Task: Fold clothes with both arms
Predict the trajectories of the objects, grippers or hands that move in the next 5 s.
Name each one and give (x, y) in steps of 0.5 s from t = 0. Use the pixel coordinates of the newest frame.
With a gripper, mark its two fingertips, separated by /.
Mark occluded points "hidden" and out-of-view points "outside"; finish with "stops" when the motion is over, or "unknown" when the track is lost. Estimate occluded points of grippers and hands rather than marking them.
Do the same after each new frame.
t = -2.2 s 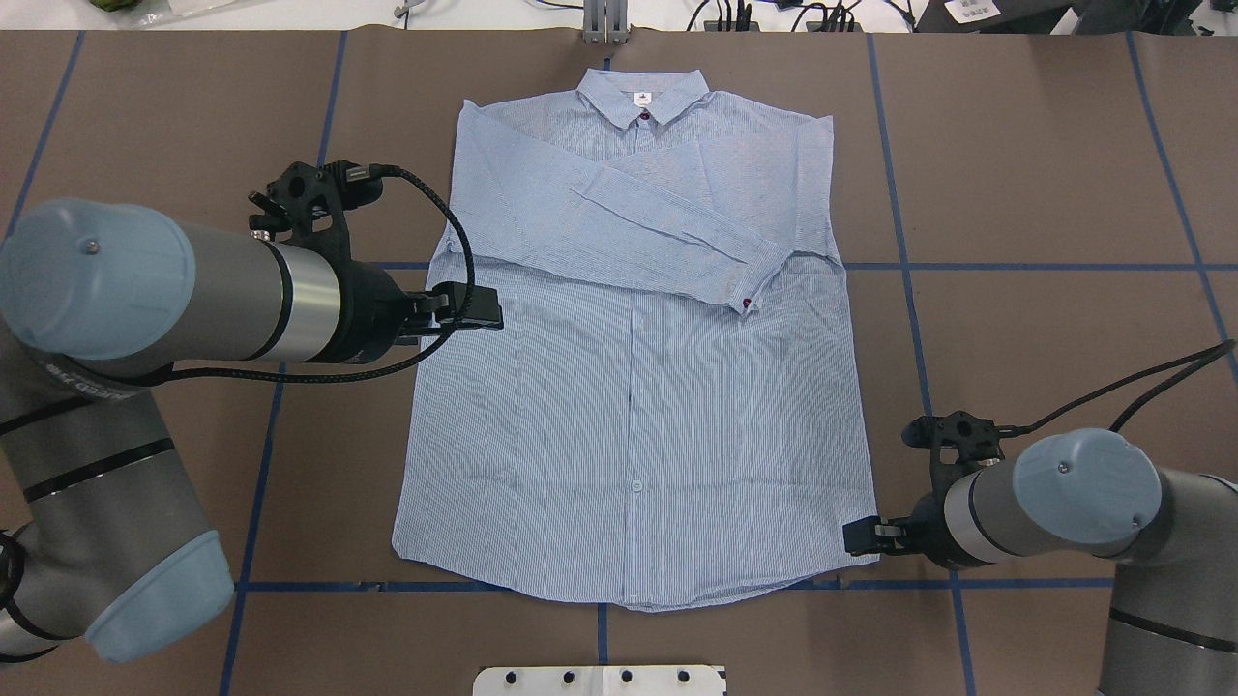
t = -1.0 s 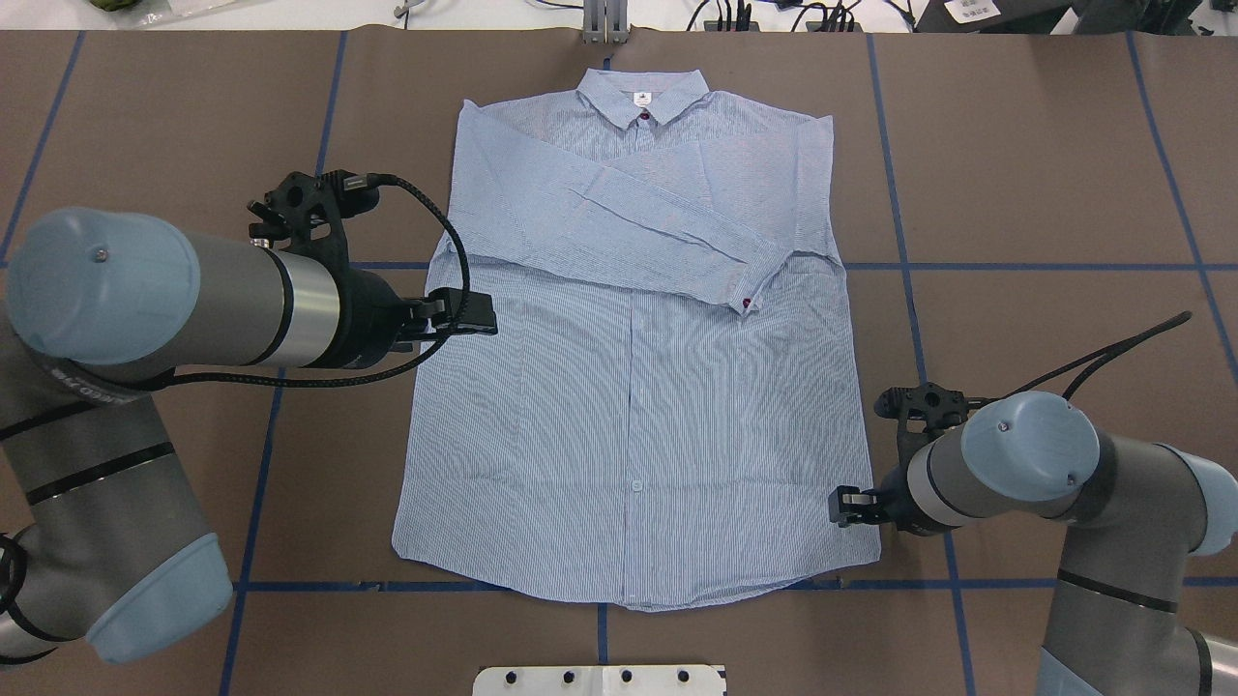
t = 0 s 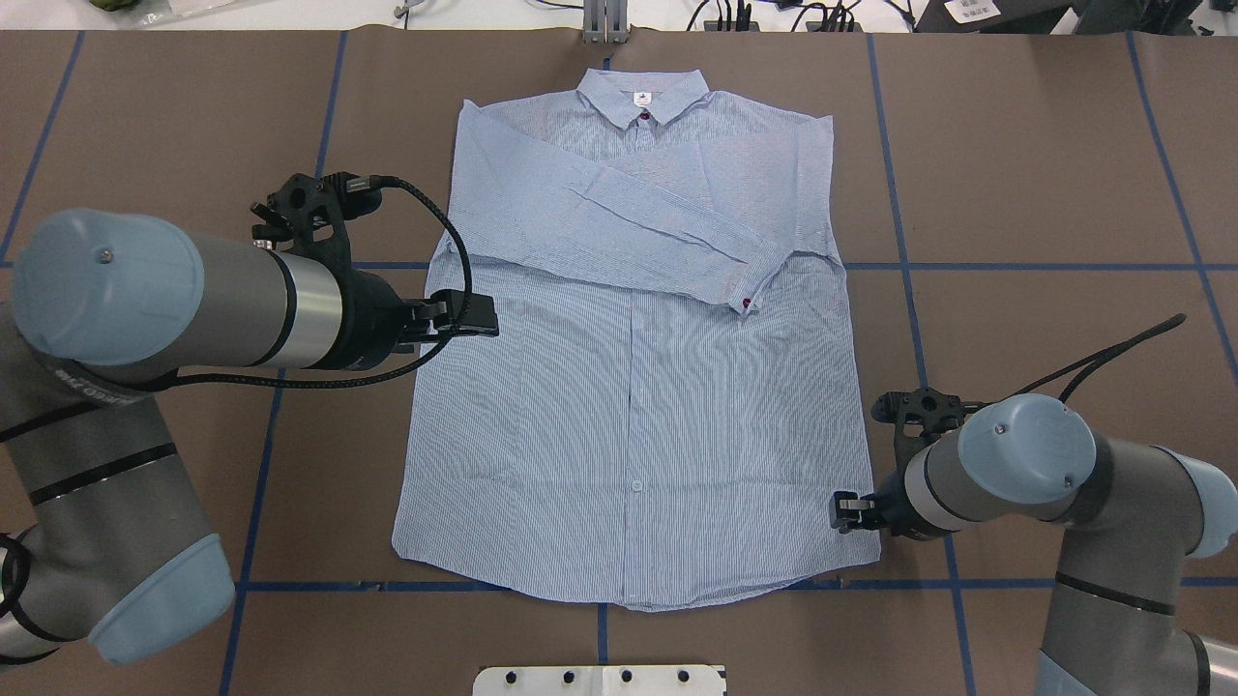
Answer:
robot's left gripper: (416, 340)/(493, 325) (416, 340)/(493, 325) (416, 340)/(493, 325) (416, 340)/(493, 325) (410, 349)/(487, 335) (387, 448)/(463, 441) (383, 496)/(452, 494) (380, 497)/(442, 496) (384, 498)/(436, 497) stops
robot's right gripper: (842, 524)/(890, 526) (855, 525)/(875, 526) (863, 526)/(873, 526) (866, 528)/(871, 528) (857, 521)/(858, 522) (856, 504)/(857, 504) (856, 498)/(857, 498) stops

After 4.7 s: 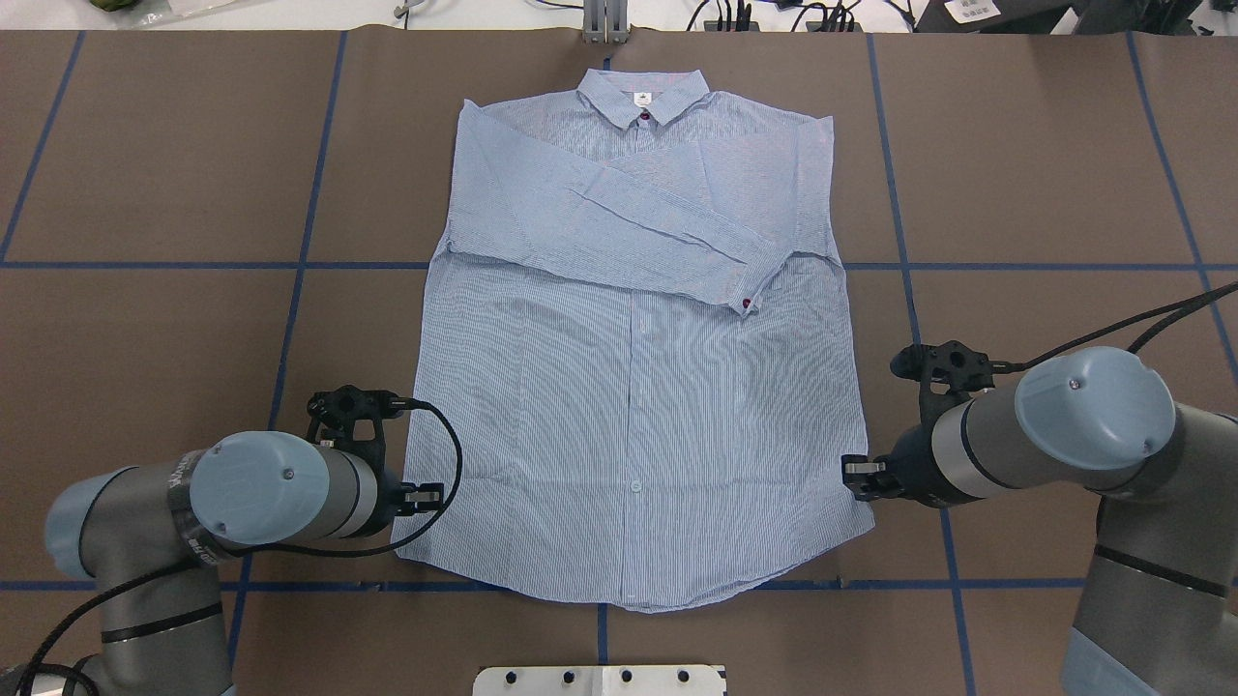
blue striped shirt: (636, 352) (636, 350) (636, 350) (635, 348) (634, 345) (635, 324) (636, 302) (637, 310) (637, 325) (634, 344) (630, 364)
robot's left gripper: (385, 502)/(432, 501) (391, 505)/(431, 504) (399, 507)/(424, 507) (409, 508)/(417, 508) (419, 504)/(420, 504) (406, 467)/(407, 467) (397, 458)/(398, 458) (415, 466)/(416, 466) (415, 484)/(416, 484) (410, 492)/(411, 492) (395, 520)/(396, 520)
robot's right gripper: (859, 491)/(860, 491) (859, 488)/(860, 488) (861, 485)/(862, 485) (863, 484)/(864, 484) (866, 480)/(867, 480) (880, 458)/(881, 458) (890, 444)/(891, 445) (885, 441)/(886, 441) (887, 449)/(888, 449) (890, 456)/(891, 456) (890, 473)/(892, 473)

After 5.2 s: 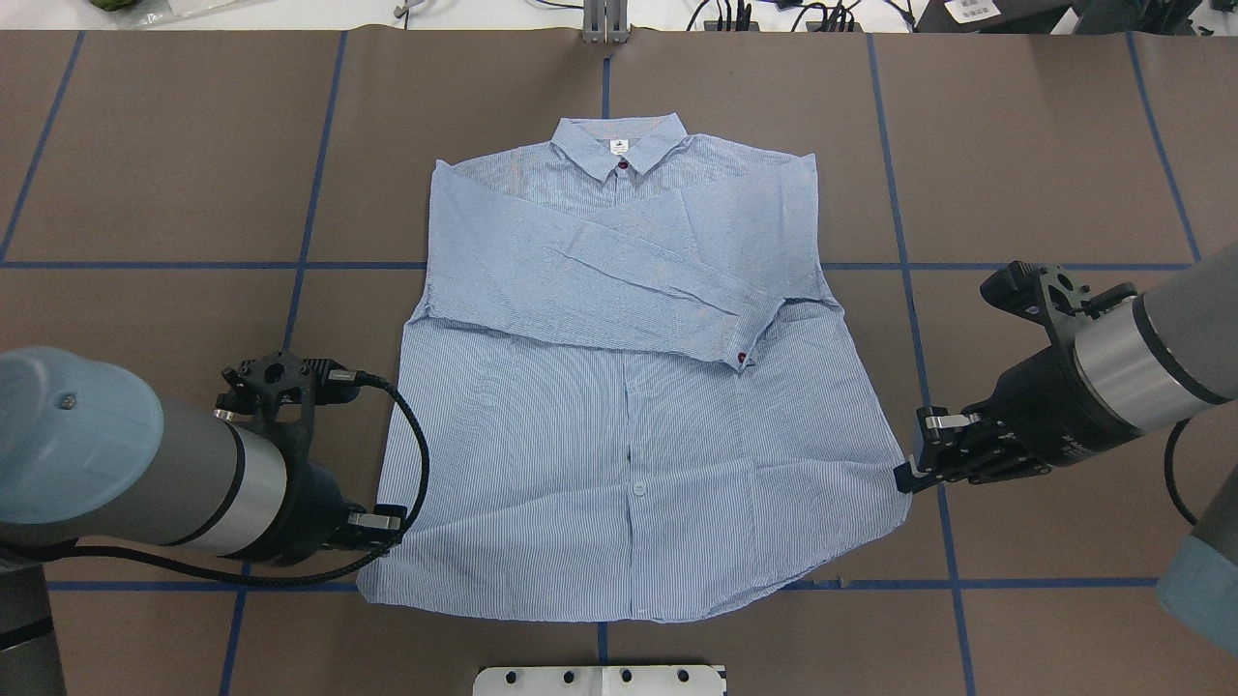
blue striped shirt: (627, 375) (625, 391) (629, 376) (627, 343) (628, 308) (626, 291) (625, 279) (626, 272) (623, 269) (620, 264) (617, 259)
robot's left gripper: (386, 537)/(387, 537) (369, 565)/(370, 565) (378, 525)/(380, 525) (368, 446)/(369, 446) (392, 399)/(393, 399) (391, 331)/(392, 331) (392, 273)/(393, 273) (405, 228)/(406, 228) (409, 228)/(410, 228) (411, 216)/(412, 216) (410, 200)/(410, 200)
robot's right gripper: (897, 481)/(898, 481) (910, 486)/(911, 486) (918, 452)/(919, 452) (915, 408)/(916, 408) (887, 323)/(888, 323) (872, 255)/(873, 255) (871, 201)/(872, 202) (861, 180)/(862, 181) (841, 162)/(842, 163) (819, 150)/(820, 151) (813, 149)/(814, 150)

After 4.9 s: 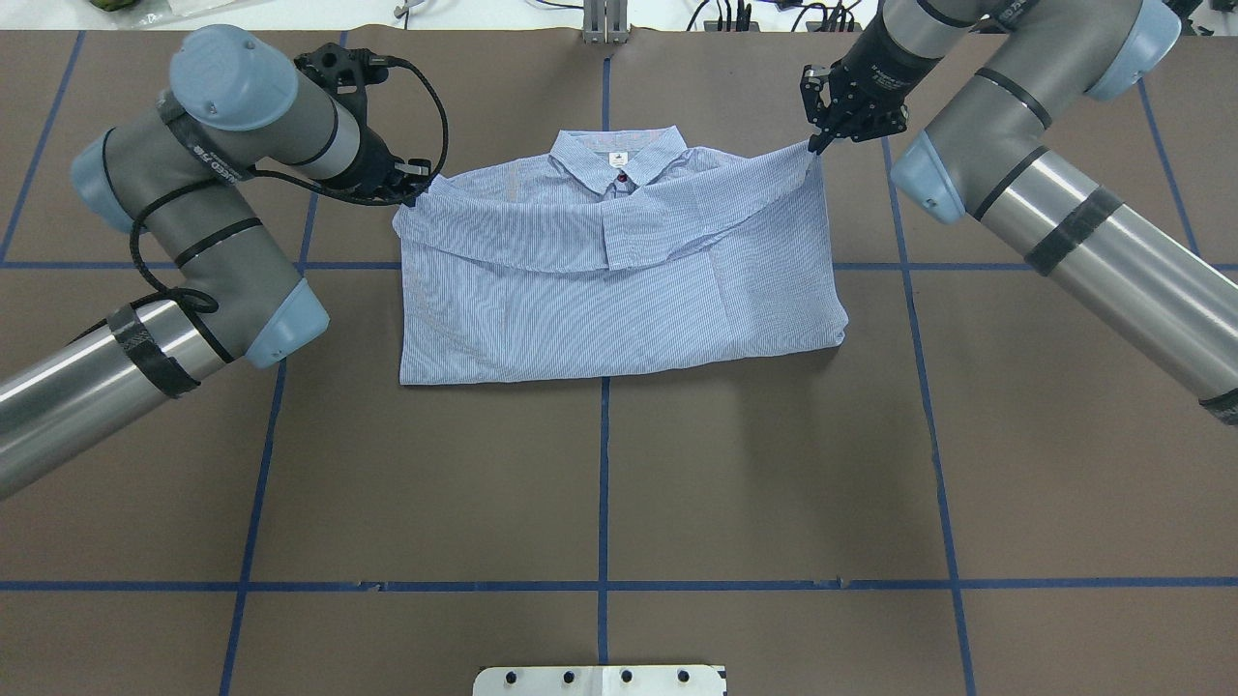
robot's left gripper: (411, 201)/(412, 200) (408, 196)/(409, 196) (417, 191)/(418, 191) (402, 186)/(425, 185) (357, 160)/(423, 156) (349, 158)/(418, 153) stops
robot's right gripper: (813, 148)/(814, 149) (819, 153)/(820, 154) (827, 157)/(828, 157) (821, 158)/(849, 169) (827, 190)/(888, 211) (809, 270)/(871, 285) (796, 316)/(858, 327) (806, 320)/(845, 326) (817, 307)/(852, 314) (811, 319)/(844, 325) (820, 323)/(821, 324)

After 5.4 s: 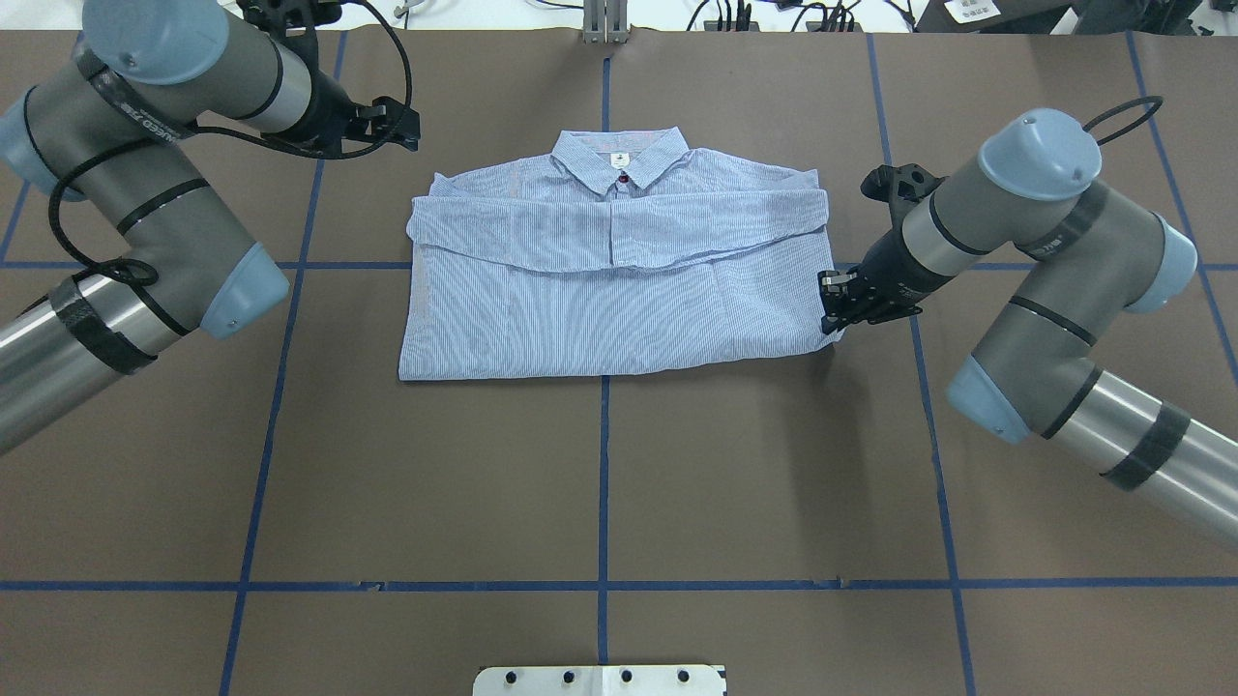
blue striped shirt: (619, 263) (649, 293) (711, 356) (749, 414) (781, 462) stops
robot's left gripper: (344, 150)/(413, 144) (339, 143)/(409, 138) (342, 143)/(412, 137) (343, 144)/(412, 137) (363, 160)/(432, 154) (453, 303)/(521, 288) (502, 407)/(567, 377) (497, 444)/(556, 416) (493, 446)/(549, 420) stops
robot's right gripper: (825, 327)/(826, 328) (848, 377)/(848, 377) (910, 484)/(911, 484) (949, 621)/(950, 621) (911, 623)/(950, 624) (893, 415)/(961, 431) (897, 341)/(964, 362) (899, 336)/(966, 357) (903, 332)/(970, 354) stops

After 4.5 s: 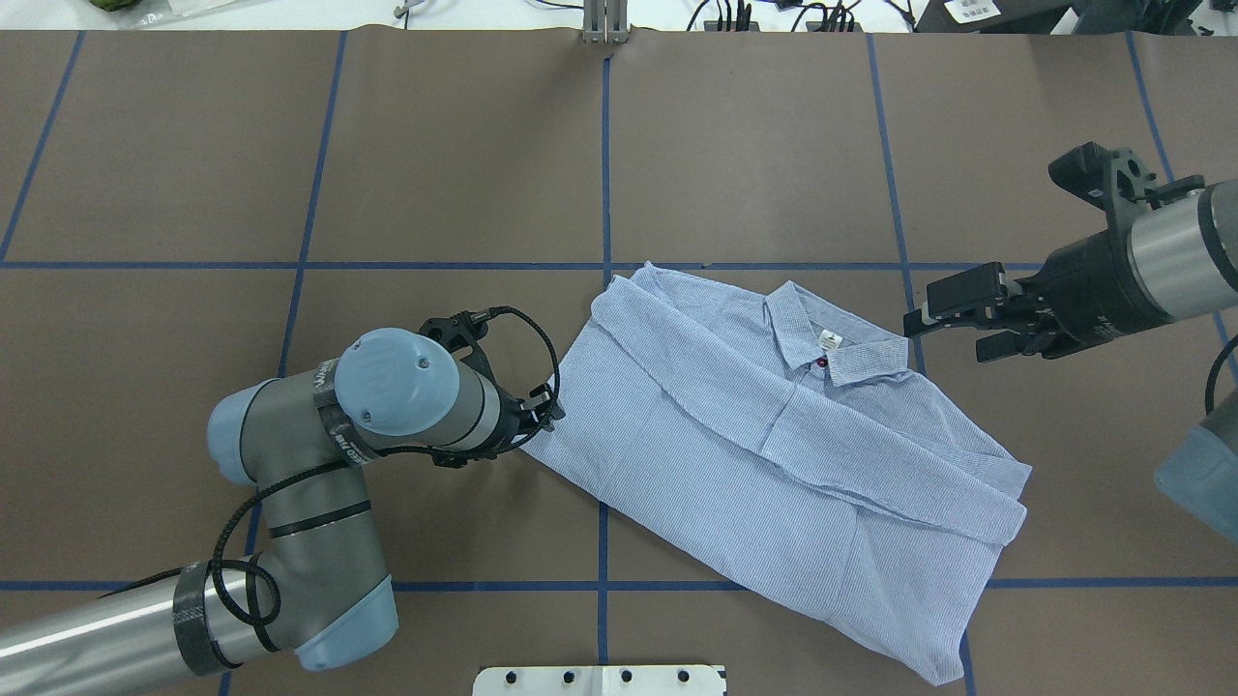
blue striped shirt: (781, 462) (781, 462) (781, 462) (781, 462) (750, 442) (677, 396) (628, 346) (612, 313) stops
robot's left gripper: (495, 449)/(549, 424) (500, 445)/(548, 423) (512, 440)/(546, 424) (521, 438)/(543, 428) (524, 407)/(525, 406) (458, 273)/(459, 273) (479, 155)/(480, 155) (504, 104)/(504, 103) (506, 99)/(508, 98) (474, 95)/(515, 79) (391, 115)/(450, 97)
robot's right gripper: (906, 329)/(973, 351) (907, 329)/(974, 351) (909, 328)/(976, 351) (913, 325)/(979, 348) (918, 320)/(984, 344) (928, 303)/(994, 328) (931, 296)/(997, 322) (933, 295)/(999, 320) (933, 295)/(999, 320) (931, 293)/(998, 318) (830, 282)/(907, 302)

